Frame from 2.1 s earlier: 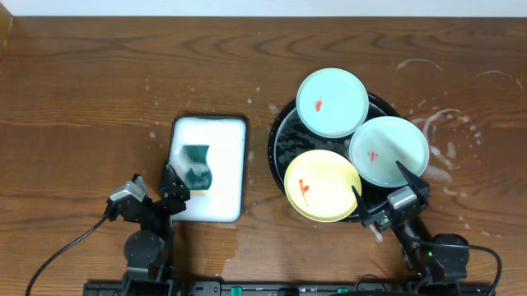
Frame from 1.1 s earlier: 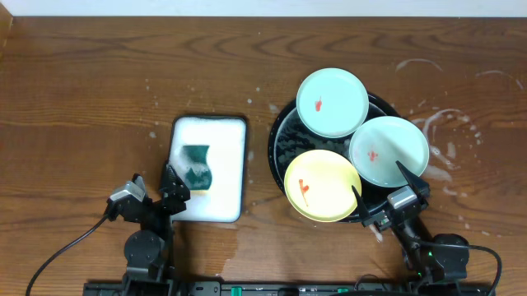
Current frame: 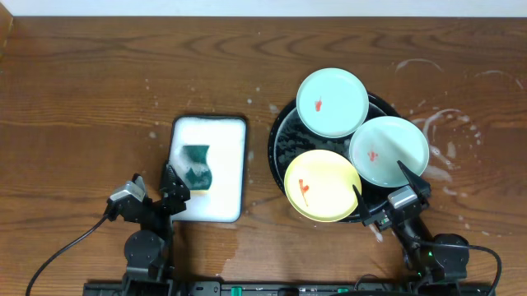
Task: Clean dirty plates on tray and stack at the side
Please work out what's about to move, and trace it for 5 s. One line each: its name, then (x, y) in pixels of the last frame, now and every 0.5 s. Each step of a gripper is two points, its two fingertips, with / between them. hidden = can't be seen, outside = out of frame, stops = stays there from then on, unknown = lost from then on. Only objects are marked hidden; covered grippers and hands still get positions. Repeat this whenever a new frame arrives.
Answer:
robot's left gripper: (141, 175)/(171, 165) (169, 172)/(198, 170) (166, 163)/(201, 156) (179, 177)/(212, 167) (186, 172)/(208, 167) (201, 171)/(203, 171) (185, 155)/(207, 152) (192, 157)/(194, 156) (180, 143)/(205, 140) (189, 166)/(198, 165) (190, 165)/(192, 164)
robot's right gripper: (355, 184)/(397, 163) (352, 186)/(391, 165) (358, 160)/(398, 146) (339, 156)/(368, 156) (340, 157)/(367, 157) (340, 157)/(367, 157) (340, 157)/(367, 157) (340, 158)/(367, 158) (340, 158)/(367, 158) (343, 166)/(370, 167) (363, 169)/(385, 173)

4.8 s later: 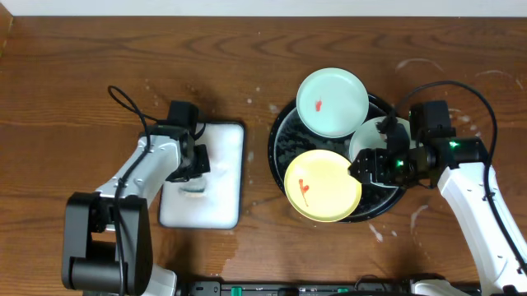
green and yellow sponge: (194, 172) (193, 154) (216, 158) (241, 162) (273, 158) (293, 162) (310, 162) (322, 156) (331, 167) (317, 161) (304, 152)
yellow plate: (323, 186) (323, 186) (318, 176) (316, 170) (317, 169) (319, 169) (320, 168) (322, 165) (323, 166) (321, 162) (319, 159)
mint plate with red streak: (333, 103) (333, 103) (334, 103) (333, 102) (333, 100) (333, 100) (337, 99) (345, 98) (343, 98) (350, 99) (357, 100)
mint plate with red blot: (389, 151) (389, 151) (390, 151) (392, 148) (392, 147) (393, 146) (395, 146) (399, 149) (399, 148) (399, 154) (398, 161)
robot's left gripper: (192, 168)/(194, 168) (193, 151)/(196, 150) (219, 158)/(221, 158) (240, 159)/(242, 159) (286, 159)/(288, 160) (311, 168)/(313, 168) (292, 162)/(295, 162) (320, 156)/(322, 156) (333, 172)/(335, 172) (310, 171)/(312, 170) (290, 153)/(292, 153)
robot's right gripper: (350, 170)/(377, 173) (358, 180)/(375, 183) (346, 180)/(346, 180) (354, 169)/(354, 169) (354, 169)/(354, 169) (357, 168)/(357, 168) (354, 170)/(354, 170) (357, 169)/(357, 169) (360, 168)/(360, 168) (358, 169)/(358, 169) (353, 170)/(353, 170)

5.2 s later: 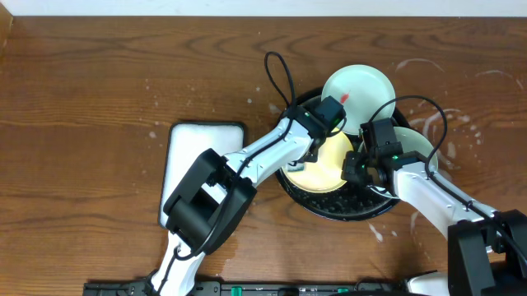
green and yellow sponge: (302, 150) (260, 139) (230, 147) (257, 150) (285, 152) (300, 152) (298, 146) (265, 132) (301, 155) (319, 159) (304, 145)
robot's left gripper: (287, 152)/(289, 153) (255, 137)/(257, 137) (231, 146)/(233, 146) (314, 146)/(316, 147) (321, 157)/(323, 157) (290, 148)/(292, 148) (289, 140)/(291, 140) (247, 130)/(250, 130) (302, 152)/(304, 153) (320, 161)/(322, 161) (299, 142)/(301, 142)

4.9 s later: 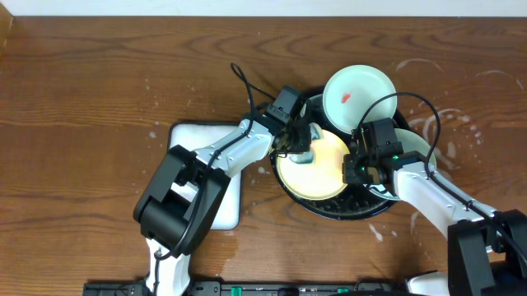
green and yellow sponge: (306, 144) (296, 147) (299, 153) (320, 154) (310, 155) (308, 144) (307, 130) (274, 125) (207, 152) (201, 162) (195, 172)
yellow plate: (314, 164) (313, 164) (315, 167) (315, 166) (315, 167) (317, 160) (318, 155) (319, 163) (322, 164) (324, 152) (326, 140)
mint plate with red streak: (360, 100) (360, 100) (356, 99) (359, 99) (356, 99) (367, 101) (377, 103) (366, 99) stops
robot's left gripper: (300, 142)/(302, 142) (287, 146)/(289, 146) (295, 153)/(297, 153) (319, 152)/(321, 152) (302, 158)/(304, 158) (301, 135)/(303, 136) (304, 116)/(306, 117) (271, 122)/(273, 123) (194, 152)/(203, 151) (179, 158)/(210, 152) (178, 158)/(211, 152)
robot's right gripper: (352, 169)/(352, 169) (351, 169)/(351, 169) (352, 169)/(352, 169) (354, 169)/(354, 169) (354, 168)/(354, 168) (352, 168)/(352, 168) (353, 166)/(353, 166) (355, 166)/(355, 166) (360, 169)/(360, 169) (362, 152)/(362, 152) (364, 124)/(364, 124)

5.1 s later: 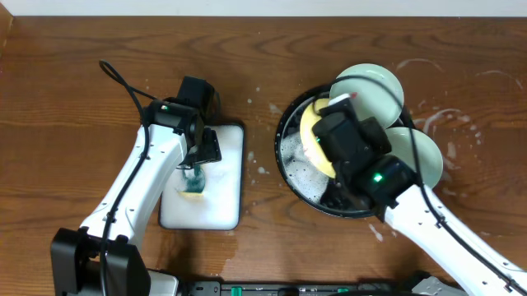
yellow plate: (326, 138) (336, 146) (335, 143) (335, 142) (335, 142) (337, 141) (338, 141) (337, 144) (348, 139) (348, 143) (363, 133)
robot's right gripper: (362, 124)/(362, 124) (349, 127)/(349, 127) (351, 126)/(351, 126) (352, 126)/(352, 126) (352, 126)/(352, 126) (354, 125)/(354, 125) (355, 125)/(355, 125) (354, 127)/(354, 127) (362, 125)/(362, 125) (361, 127)/(361, 127) (367, 126)/(367, 126)

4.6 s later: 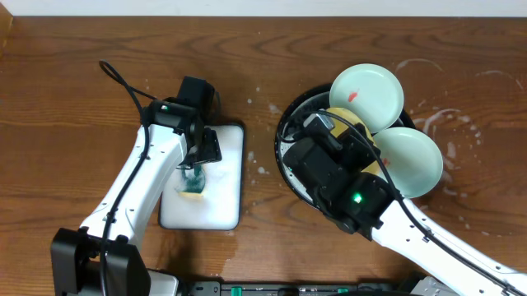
yellow plate: (348, 144) (367, 131) (429, 126) (484, 133) (485, 135) (481, 136) stops
mint plate with red blot: (403, 163) (403, 163) (403, 163) (403, 163) (403, 163) (403, 163) (403, 163) (398, 160) (373, 157) (344, 154) (338, 159)
robot's right gripper: (361, 126)/(361, 126) (371, 126)/(371, 126) (483, 130)/(483, 130) outside (499, 133)/(513, 154) (437, 151)/(458, 163) (441, 159)/(458, 167) (437, 173)/(437, 173) (411, 160)/(411, 160) (373, 163)/(374, 163) (363, 151)/(377, 151)

